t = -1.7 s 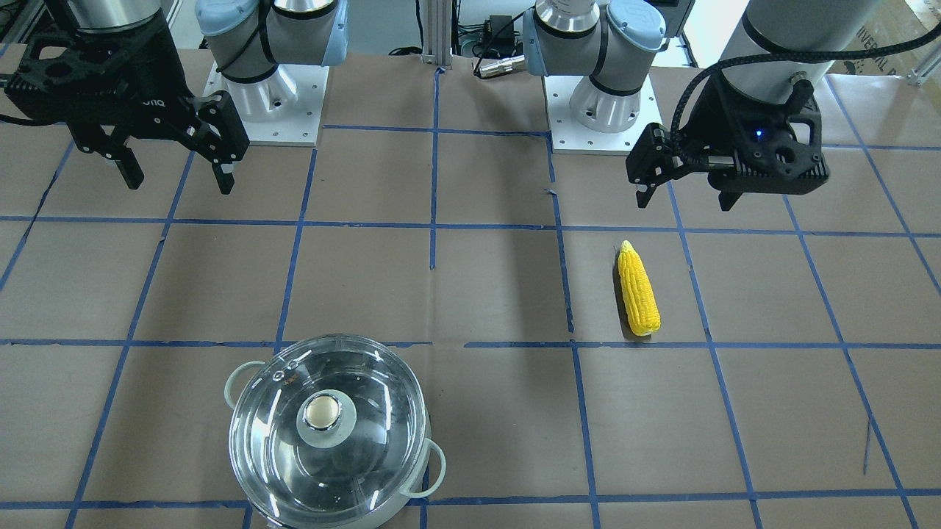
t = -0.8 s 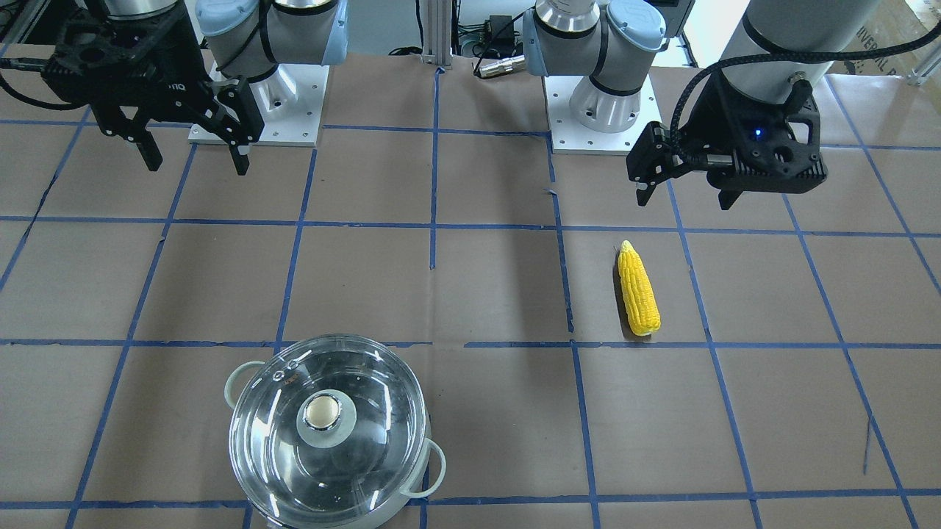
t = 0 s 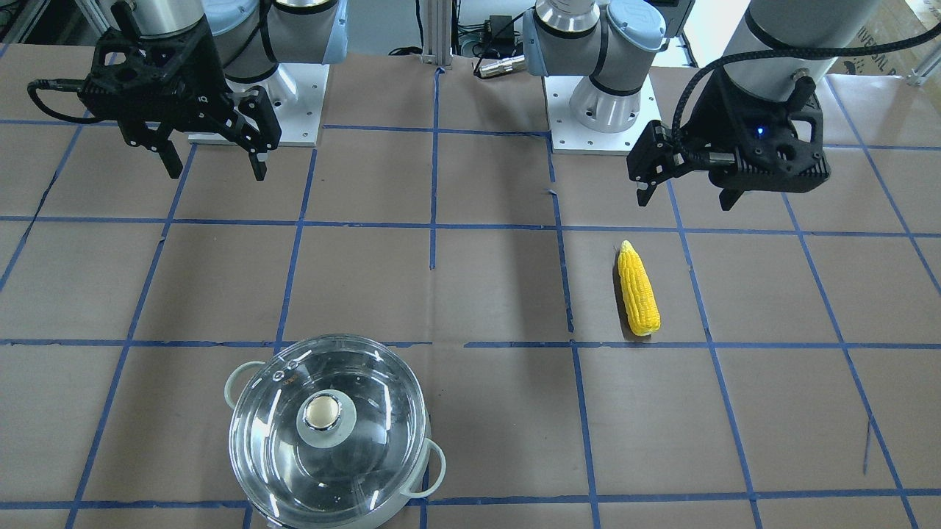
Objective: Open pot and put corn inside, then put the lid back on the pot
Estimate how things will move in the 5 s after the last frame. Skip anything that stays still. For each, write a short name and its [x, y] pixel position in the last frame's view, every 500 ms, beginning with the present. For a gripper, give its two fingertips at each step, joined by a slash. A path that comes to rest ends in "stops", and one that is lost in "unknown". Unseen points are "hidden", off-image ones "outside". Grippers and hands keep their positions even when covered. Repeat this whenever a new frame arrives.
robot's right gripper: [253, 158]/[176, 151] [252, 172]/[175, 165] [249, 219]/[168, 212] [314, 306]/[237, 304] [323, 383]/[246, 381] [317, 403]/[241, 397] [331, 403]/[258, 396] [332, 399]/[259, 392] [331, 392]/[265, 387] [325, 392]/[281, 389] [328, 395]/[287, 392]

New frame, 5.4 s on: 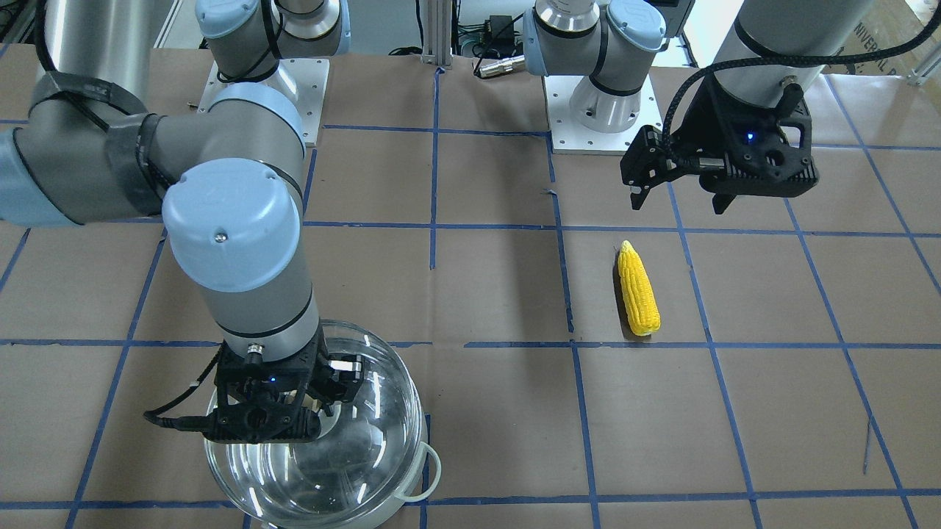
glass pot lid: [313, 423] [275, 343] [247, 269] [241, 220] [242, 205] stops
yellow corn cob: [638, 289] [638, 289] [638, 289] [638, 289] [637, 289] [627, 294] [596, 307] [503, 348] [447, 377] [404, 398] [361, 419]
robot's left gripper: [712, 209]/[637, 205] [711, 226]/[642, 223] [701, 283]/[643, 279] [671, 305]/[620, 301] [661, 303]/[618, 298] [644, 307]/[625, 305] [602, 318]/[585, 317] [513, 361]/[495, 359] [428, 408]/[409, 406] [397, 421]/[378, 418] [377, 438]/[358, 435]
robot's right gripper: [314, 384]/[272, 382] [281, 328]/[234, 327] [260, 210]/[212, 207] [249, 172]/[206, 169] [252, 152]/[211, 148] stops

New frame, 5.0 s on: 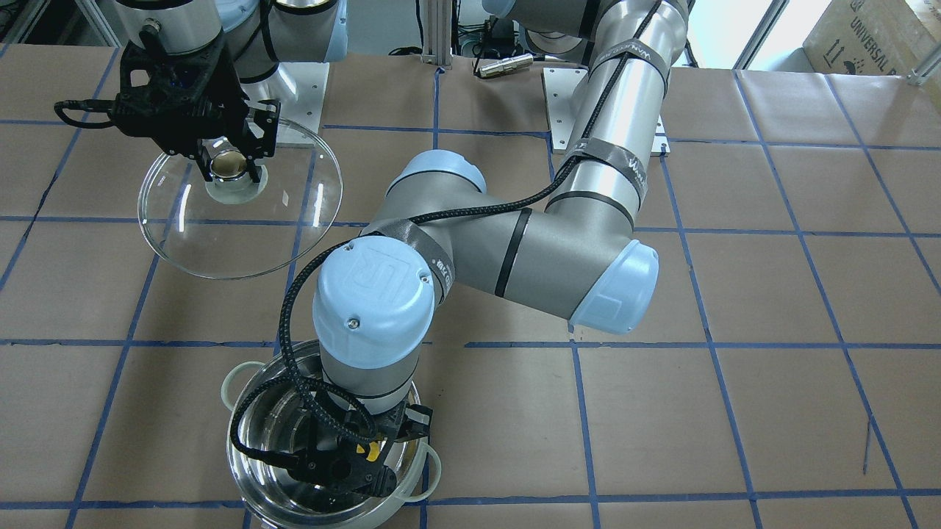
glass pot lid: [240, 198] [240, 199] [240, 199] [241, 210] [249, 258] [279, 335] [296, 369] [310, 388] [317, 403] [317, 414] [318, 418]
yellow corn cob: [362, 419] [344, 425] [327, 430] [313, 435] stops
robot's left gripper: [378, 438]/[358, 434] [373, 454]/[348, 449] [404, 451]/[333, 438] [437, 435]/[361, 423] [539, 379]/[465, 369] [632, 284]/[563, 277] [694, 239]/[622, 240] [697, 231]/[623, 230] [702, 227]/[628, 227] [702, 232]/[628, 233] [700, 234]/[626, 235]
robot's right gripper: [251, 148]/[209, 145] [252, 148]/[210, 145] [251, 148]/[209, 145] [251, 152]/[209, 149] [256, 203]/[214, 201] [284, 279]/[240, 279] [301, 349]/[258, 350] [319, 353]/[277, 355] [324, 358]/[283, 360] [320, 373]/[279, 375] [320, 377]/[279, 379]

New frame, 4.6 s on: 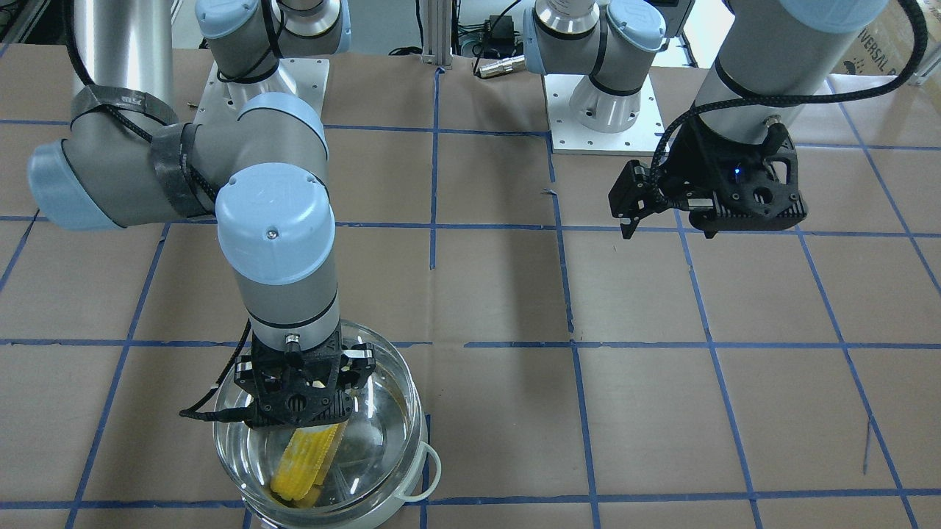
robot's right gripper: [320, 373]/[279, 376] [320, 378]/[279, 380] [321, 382]/[280, 384] [322, 383]/[281, 385] [323, 384]/[282, 386] [324, 384]/[283, 386] [326, 384]/[285, 386] [327, 384]/[286, 387] [324, 393]/[275, 396] [322, 398]/[250, 402] [290, 346]/[207, 347]

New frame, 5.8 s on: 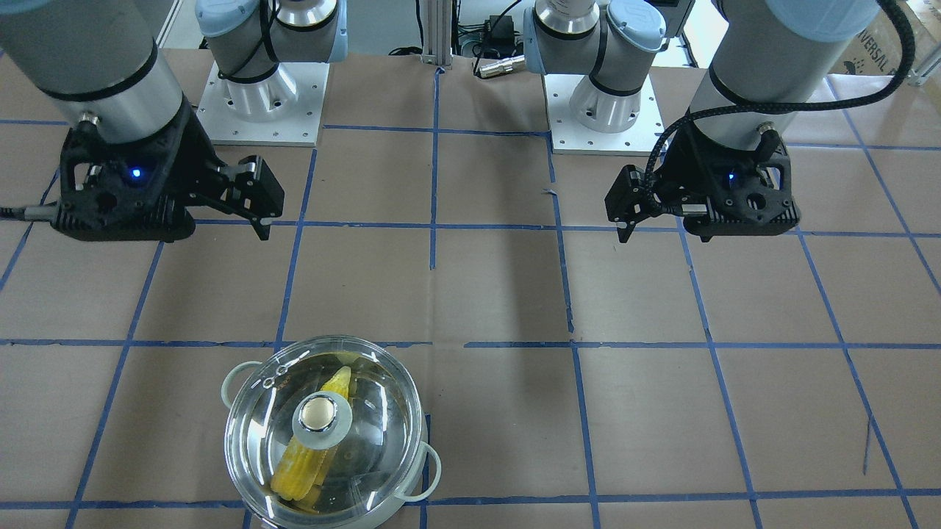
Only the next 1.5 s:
robot's right gripper: [255, 206]/[168, 203] [256, 141]/[174, 137] [257, 124]/[177, 119] [256, 125]/[175, 119]

